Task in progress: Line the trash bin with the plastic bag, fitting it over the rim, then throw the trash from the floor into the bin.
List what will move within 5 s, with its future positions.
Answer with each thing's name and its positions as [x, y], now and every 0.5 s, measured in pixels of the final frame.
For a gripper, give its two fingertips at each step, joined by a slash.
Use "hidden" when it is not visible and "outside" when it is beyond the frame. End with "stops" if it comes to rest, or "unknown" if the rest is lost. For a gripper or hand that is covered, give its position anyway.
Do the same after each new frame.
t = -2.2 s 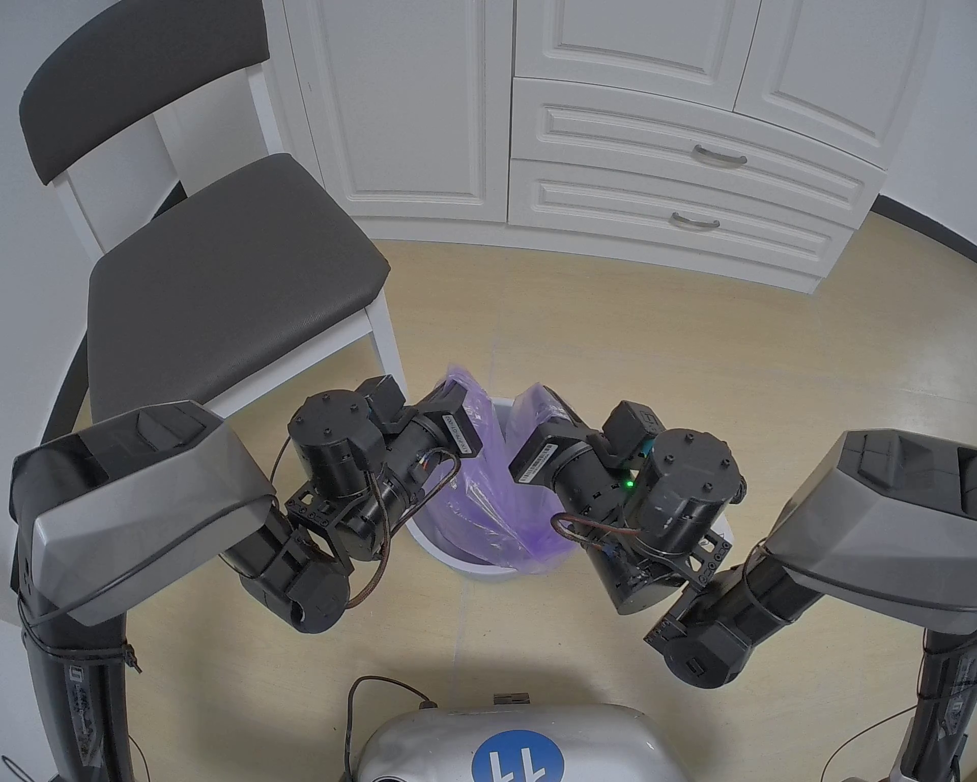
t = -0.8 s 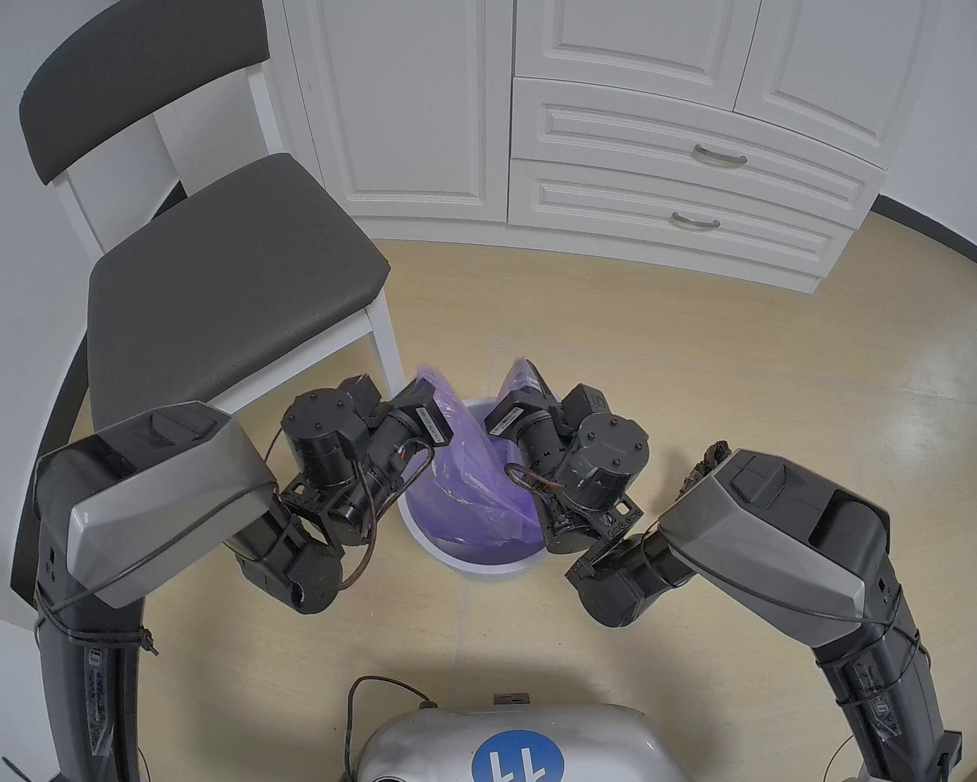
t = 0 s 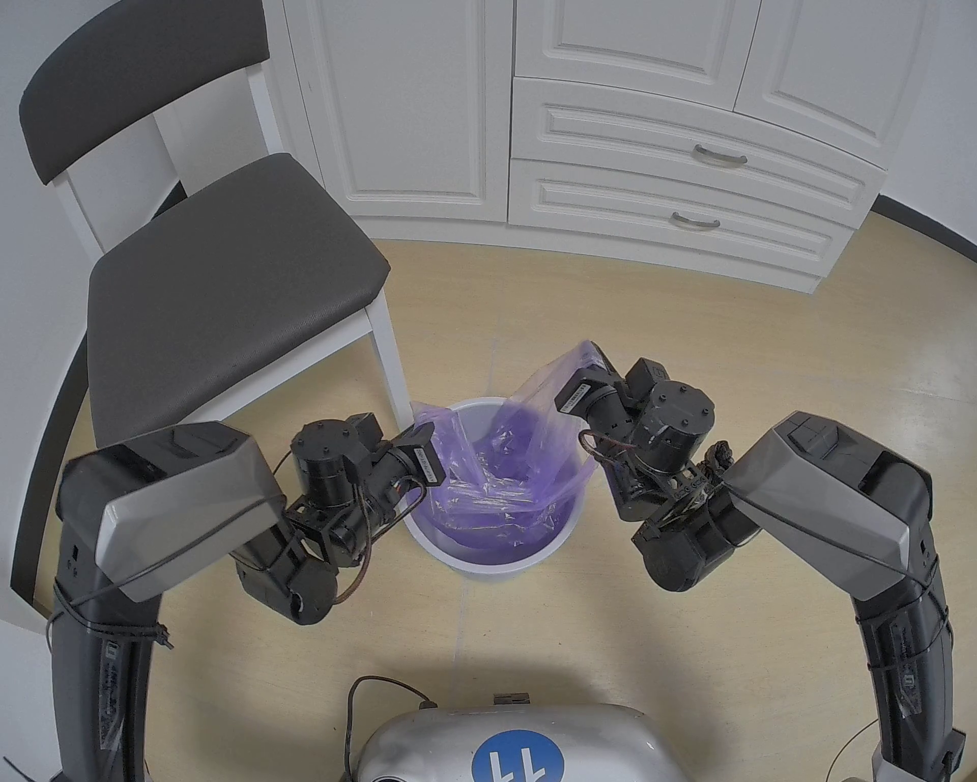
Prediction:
purple plastic bag: [505, 469] [505, 474] [510, 481] [513, 487] [514, 490] [515, 499] [516, 510] [513, 519] [510, 529] stops
robot's left gripper: [425, 424]/[428, 424] [374, 437]/[377, 437] [350, 442]/[353, 443] [352, 455]/[356, 456] [361, 469]/[365, 470] [345, 492]/[349, 493] [336, 513]/[339, 514] [341, 542]/[345, 544] [349, 566]/[352, 569] [337, 582]/[340, 584] [339, 580]/[342, 583]
robot's right gripper: [587, 348]/[590, 349] [648, 385]/[652, 384] [682, 422]/[685, 421] [687, 451]/[690, 450] [683, 456]/[686, 454] [695, 480]/[699, 478] [704, 505]/[707, 502] [692, 536]/[695, 534] [684, 567]/[687, 565] [697, 565]/[700, 563] [698, 567]/[701, 565]

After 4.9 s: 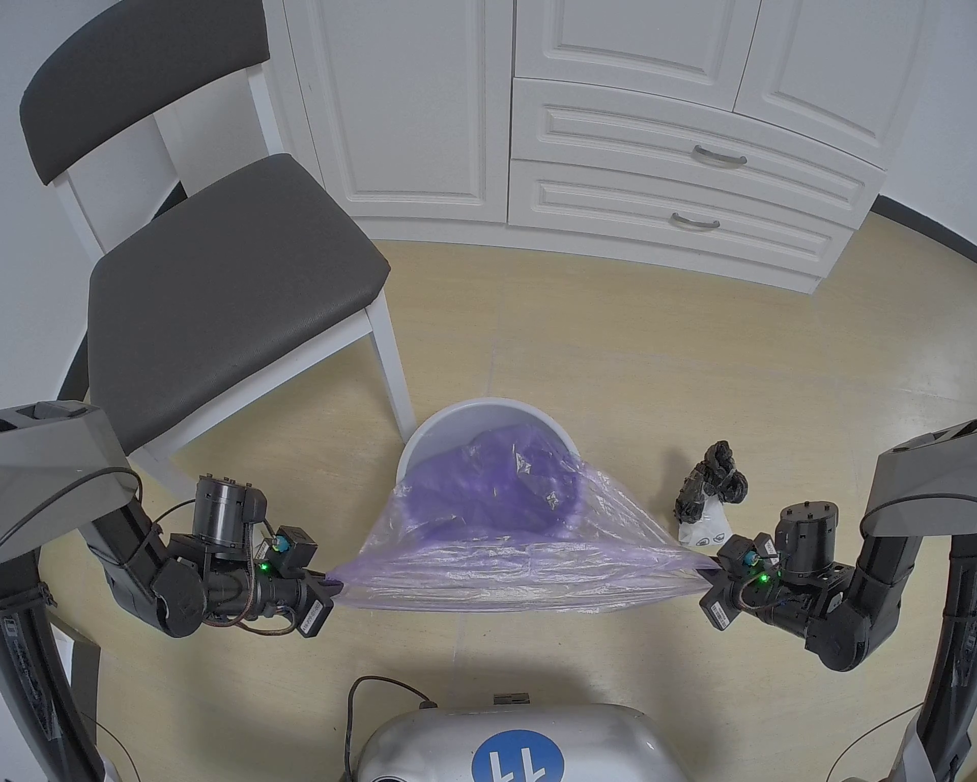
robot's left gripper: [336, 583]/[339, 586] [351, 544]/[354, 547] [381, 500]/[384, 501] [363, 505]/[367, 507] [356, 502]/[359, 504] [359, 504]/[363, 506] [359, 506]/[362, 507] [356, 507]/[360, 508] [354, 509]/[357, 510] [347, 511]/[350, 512] [346, 506]/[349, 507]
robot's right gripper: [700, 568]/[703, 565] [687, 537]/[690, 535] [669, 515]/[672, 513] [677, 534]/[680, 532] [687, 541]/[690, 539] [646, 562]/[695, 521] [648, 580]/[684, 530] [686, 573]/[709, 530] [701, 568]/[720, 529] [709, 565]/[727, 527] [710, 548]/[732, 513]

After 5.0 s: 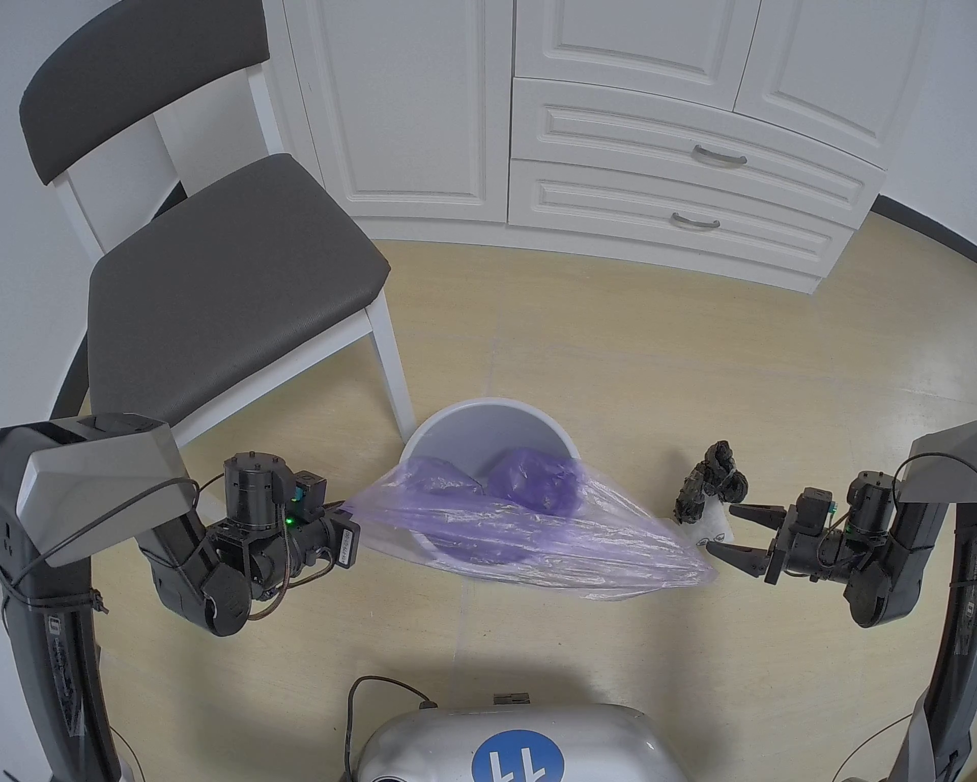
purple plastic bag: [522, 527] [518, 525] [516, 524] [516, 524] [516, 524] [516, 524] [511, 517] [505, 487] [505, 475] stops
robot's left gripper: [346, 506]/[349, 507] [356, 506]/[360, 508] [338, 503]/[376, 520] [312, 487]/[379, 519] [304, 468]/[374, 501] [303, 463]/[373, 497] [298, 457]/[369, 490] [297, 454]/[368, 487] [299, 453]/[371, 486] stops
robot's right gripper: [710, 548]/[732, 513] [667, 515]/[720, 481] [595, 503]/[674, 463] [529, 546]/[592, 472] [509, 561]/[559, 489] [499, 555]/[547, 487] [508, 480]/[511, 476] [495, 373]/[499, 370] [512, 349]/[516, 347] [488, 345]/[492, 343] [481, 330]/[485, 328]

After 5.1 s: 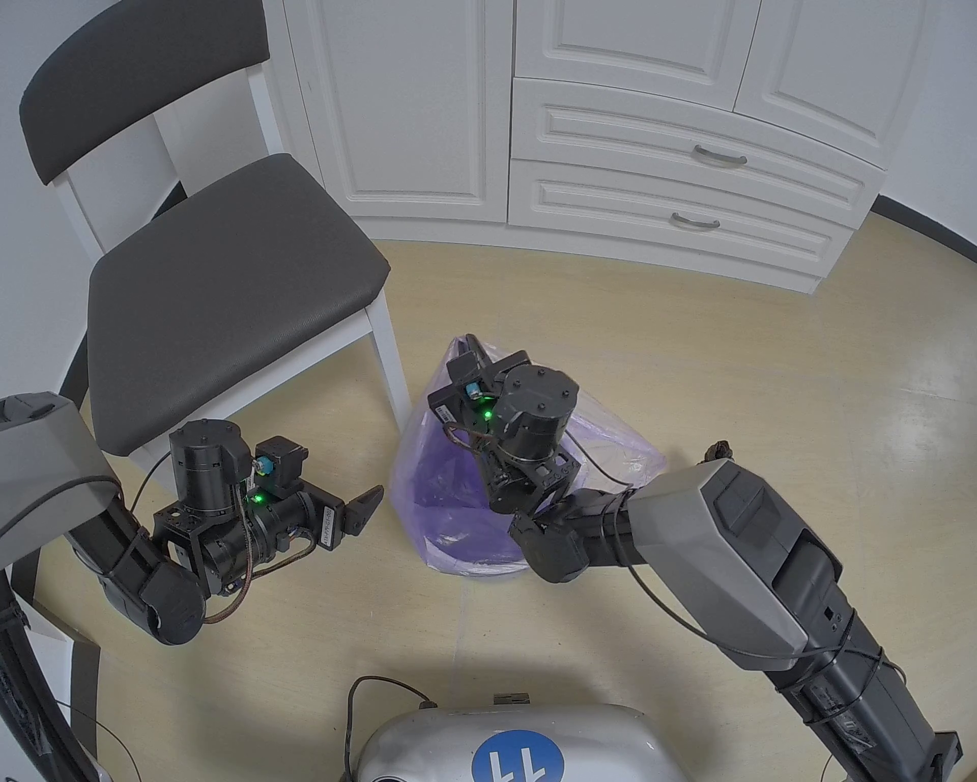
purple plastic bag: [505, 467] [500, 470] [496, 472] [496, 470] [496, 470] [495, 470] [491, 471] [488, 472] [487, 477] [487, 486] [487, 486]
robot's left gripper: [305, 455]/[377, 489] [308, 457]/[381, 492] [320, 464]/[392, 501] [331, 457]/[404, 485] [344, 439]/[418, 453] [338, 428]/[410, 431] [328, 411]/[397, 407] [318, 416]/[385, 409] [319, 440]/[382, 435] [317, 475]/[379, 472] [309, 476]/[373, 475]
robot's right gripper: [467, 342]/[471, 340] [440, 368]/[454, 361] [413, 400]/[486, 358] [465, 465]/[543, 426] [541, 450]/[620, 445] [552, 427]/[623, 435] [550, 397]/[613, 416] [546, 391]/[606, 414] [550, 387]/[607, 412] [558, 378]/[614, 404] [554, 390]/[616, 412]

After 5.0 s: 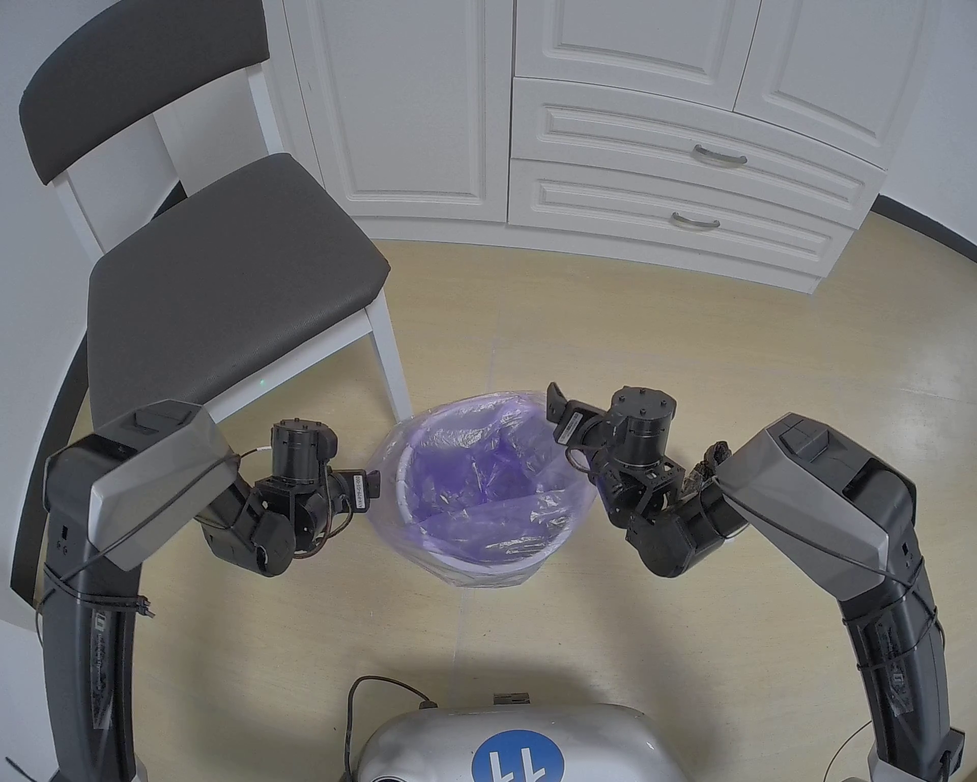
robot's left gripper: [309, 476]/[373, 475] [314, 467]/[385, 472] [355, 493]/[428, 503] [354, 511]/[427, 525] [350, 537]/[420, 564] [352, 537]/[420, 561] [338, 530]/[404, 555] [319, 503]/[384, 522] [335, 520]/[398, 529] [337, 525]/[400, 535] [330, 524]/[393, 538]
robot's right gripper: [554, 390]/[616, 412] [522, 467]/[599, 464] [534, 471]/[612, 463] [537, 470]/[615, 462] [538, 469]/[616, 462] [539, 467]/[617, 460] [540, 466]/[619, 459] [540, 467]/[618, 459] [538, 474]/[616, 466] [524, 477]/[603, 459] [498, 451]/[576, 422]

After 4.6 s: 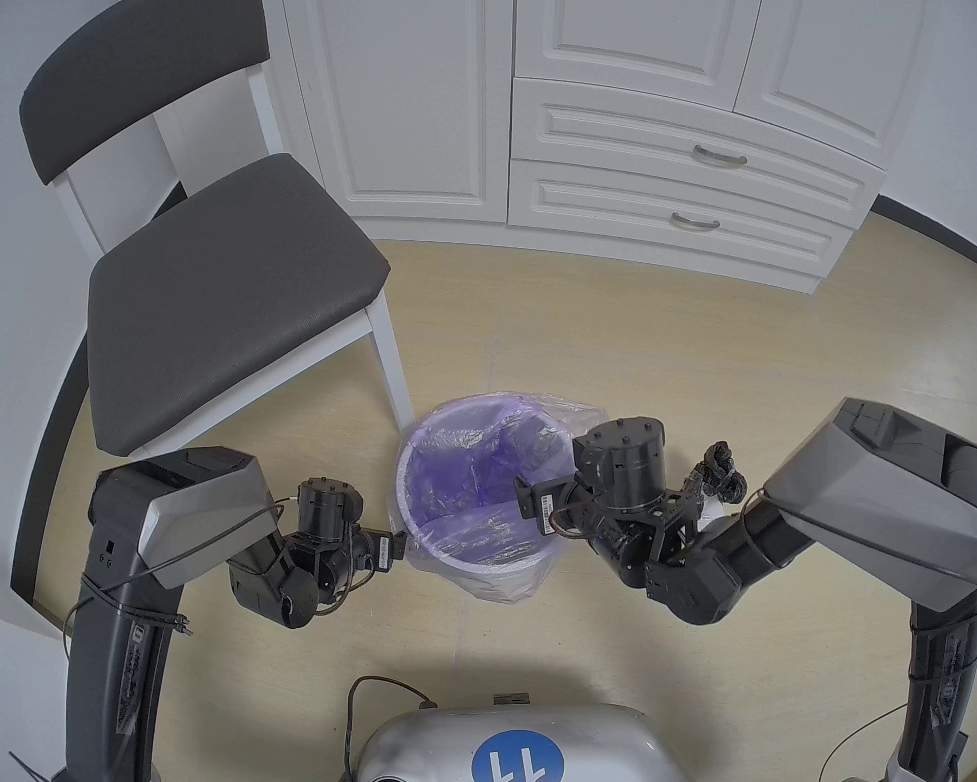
robot's left gripper: [337, 524]/[399, 534] [327, 522]/[390, 538] [316, 514]/[380, 529] stops
robot's right gripper: [521, 479]/[599, 458] [493, 437]/[570, 408] [461, 500]/[529, 461] [482, 531]/[547, 487] [510, 566]/[575, 513] [514, 546]/[582, 493] [532, 510]/[597, 465] [561, 545]/[620, 493] [565, 544]/[624, 489] [574, 566]/[632, 509] [547, 549]/[611, 507]

